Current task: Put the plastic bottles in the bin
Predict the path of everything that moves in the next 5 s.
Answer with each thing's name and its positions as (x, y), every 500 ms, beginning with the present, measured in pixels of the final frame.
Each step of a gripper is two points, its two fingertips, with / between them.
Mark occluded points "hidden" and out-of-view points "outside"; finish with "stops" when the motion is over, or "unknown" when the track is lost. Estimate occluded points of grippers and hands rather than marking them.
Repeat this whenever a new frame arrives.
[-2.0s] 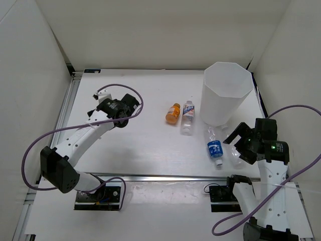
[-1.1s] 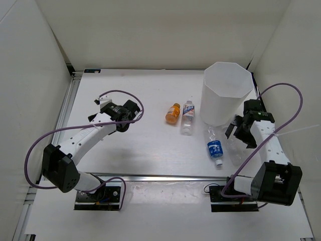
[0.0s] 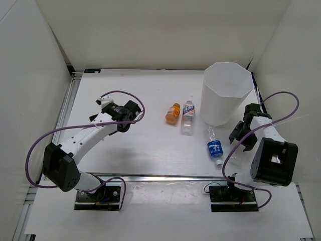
clear unlabeled bottle: (238, 147) (245, 143) (262, 103) (251, 68) hidden hidden hidden hidden hidden hidden hidden
robot's left gripper: (96, 133)/(112, 125) (99, 131)/(115, 124) (101, 131)/(117, 124) (101, 130)/(118, 123) (108, 121)/(125, 115) (146, 116)/(163, 116) (160, 110)/(176, 109) (162, 104)/(177, 105) (161, 105)/(176, 107) (167, 110)/(180, 111) (167, 115)/(176, 114)
robot's right gripper: (232, 143)/(244, 150) (240, 142)/(249, 150) (255, 103)/(262, 114) (252, 60)/(259, 70) (227, 59)/(243, 70) (239, 70)/(256, 82) (235, 79)/(254, 89) (232, 83)/(249, 92) (231, 83)/(248, 93) (230, 86)/(248, 96) (232, 87)/(250, 97)

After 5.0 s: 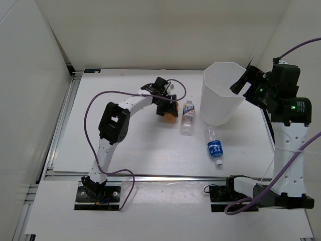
small orange bottle: (172, 112) (183, 68) (198, 38) (223, 54) (224, 70) (226, 96) (217, 96) stops
clear bottle with blue label: (214, 146) (214, 146) (214, 146) (214, 146) (214, 146) (214, 146) (214, 146) (214, 146) (215, 146) (218, 144) (247, 83)
robot's left gripper: (167, 116)/(177, 115) (169, 62)/(178, 59) (199, 43)/(204, 39) (224, 61)/(229, 57) (220, 68)/(228, 63) (218, 72)/(226, 67) (167, 81)/(179, 82) (149, 99)/(164, 100) (140, 103)/(155, 104) (135, 109)/(151, 109) (136, 111)/(152, 109)
robot's right gripper: (232, 87)/(250, 97) (232, 87)/(249, 97) (250, 71)/(269, 83) (255, 79)/(275, 93) (258, 83)/(278, 96) (252, 86)/(272, 98) (226, 133)/(241, 145) (211, 139)/(227, 147) (210, 142)/(226, 148) (212, 145)/(222, 150) (241, 81)/(251, 89)

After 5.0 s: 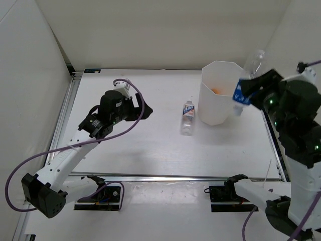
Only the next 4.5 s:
clear bottle with blue label: (248, 83) (223, 78) (213, 98) stops
clear bottle with white and orange label: (188, 118) (188, 118) (188, 118) (188, 116) (186, 121) (176, 79) (198, 48) (221, 55) (226, 86) (226, 88)
robot's left gripper: (136, 111)/(152, 109) (145, 107)/(161, 105) (173, 113)/(188, 115) (182, 109)/(196, 111) (180, 122)/(191, 122) (158, 101)/(171, 99) (196, 41)/(206, 40) (218, 66)/(227, 64) (214, 73)/(225, 73) (156, 85)/(173, 88)
robot's right gripper: (241, 81)/(251, 89) (225, 58)/(242, 69) (248, 54)/(266, 68) (241, 62)/(259, 74) (245, 66)/(263, 79) (242, 71)/(260, 83) (245, 73)/(262, 86) (254, 78)/(273, 92) (256, 85)/(275, 99) (235, 93)/(255, 103)

